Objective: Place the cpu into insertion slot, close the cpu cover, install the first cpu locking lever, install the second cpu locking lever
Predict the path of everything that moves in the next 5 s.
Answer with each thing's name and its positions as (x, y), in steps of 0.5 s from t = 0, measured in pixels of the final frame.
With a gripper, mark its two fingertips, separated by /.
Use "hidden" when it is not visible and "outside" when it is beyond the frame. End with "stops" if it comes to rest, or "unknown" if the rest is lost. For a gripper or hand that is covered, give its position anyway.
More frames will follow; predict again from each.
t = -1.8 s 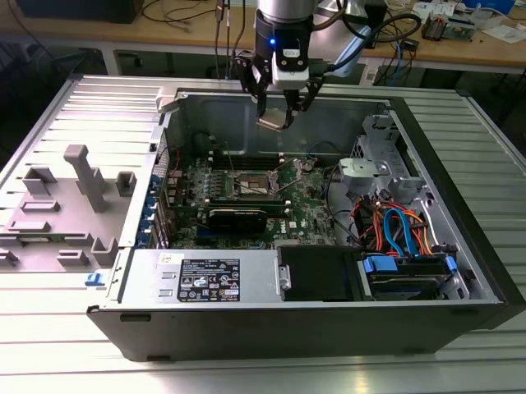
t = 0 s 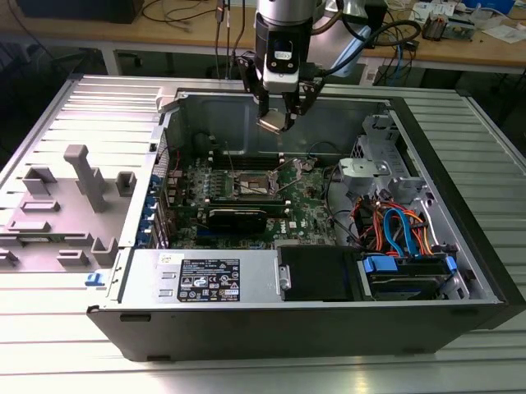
silver CPU chip: (275, 121) (275, 122) (275, 124) (275, 126) (275, 127) (275, 128) (276, 129) (276, 131) stops
gripper: (286, 127)/(265, 117) (286, 128)/(265, 117) (286, 130)/(266, 118) (286, 132)/(266, 121) (286, 134)/(267, 122) (286, 136)/(269, 122) (285, 137)/(270, 123) (285, 139)/(271, 124) (284, 141)/(273, 125) stops

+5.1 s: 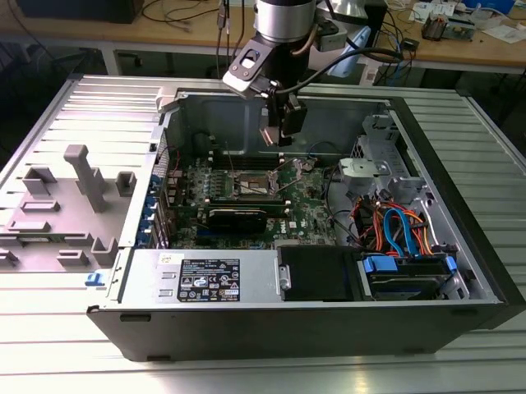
silver CPU chip: (276, 135) (276, 135) (276, 135) (276, 135) (276, 136) (276, 137) (276, 139) (277, 142) (277, 145) stops
gripper: (283, 144)/(274, 128) (283, 144)/(274, 128) (283, 144)/(274, 128) (283, 144)/(274, 128) (282, 145)/(276, 129) (282, 145)/(276, 129) (282, 148)/(276, 132) (282, 152)/(276, 136) (281, 156)/(276, 139) stops

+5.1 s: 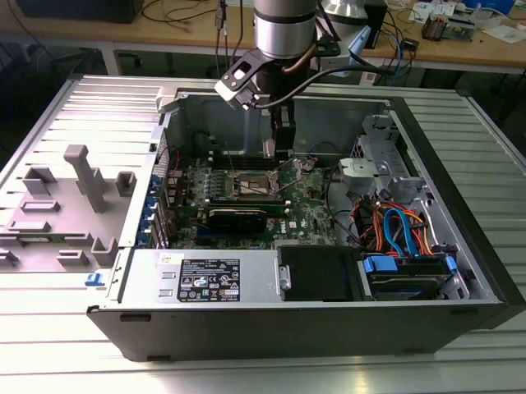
silver CPU chip: (278, 149) (278, 149) (278, 149) (277, 150) (276, 154) (268, 158) (263, 162) (261, 165) (258, 170) (256, 176) (255, 179)
gripper: (280, 158)/(278, 141) (280, 158)/(278, 141) (280, 158)/(278, 141) (280, 159)/(278, 142) (277, 163)/(276, 146) (269, 166)/(269, 149) (264, 171)/(263, 154) (262, 173)/(261, 156) (259, 176)/(257, 160) (256, 186)/(255, 169) (255, 188)/(255, 171)

